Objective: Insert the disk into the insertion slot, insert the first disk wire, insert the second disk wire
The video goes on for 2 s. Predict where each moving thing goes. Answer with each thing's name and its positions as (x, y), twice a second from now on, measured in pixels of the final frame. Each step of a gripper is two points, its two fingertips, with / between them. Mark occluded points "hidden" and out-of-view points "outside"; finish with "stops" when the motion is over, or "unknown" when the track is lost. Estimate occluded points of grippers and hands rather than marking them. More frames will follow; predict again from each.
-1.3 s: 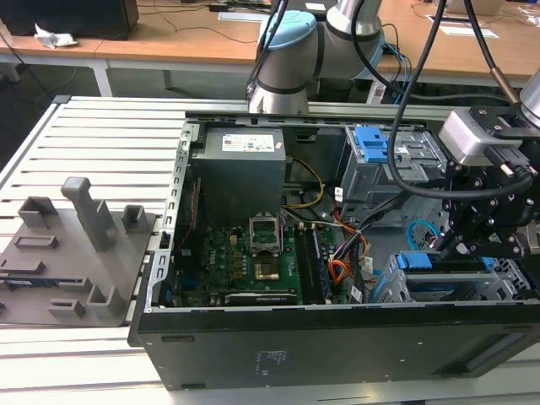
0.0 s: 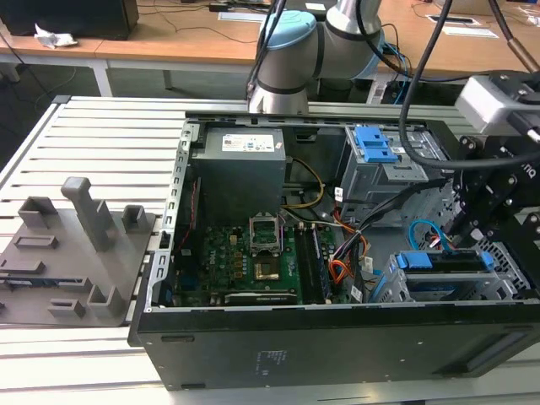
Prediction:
gripper: (457, 231)/(463, 241) (459, 228)/(465, 238) (462, 233)/(462, 233) (453, 238)/(454, 238) (448, 239)/(449, 239)

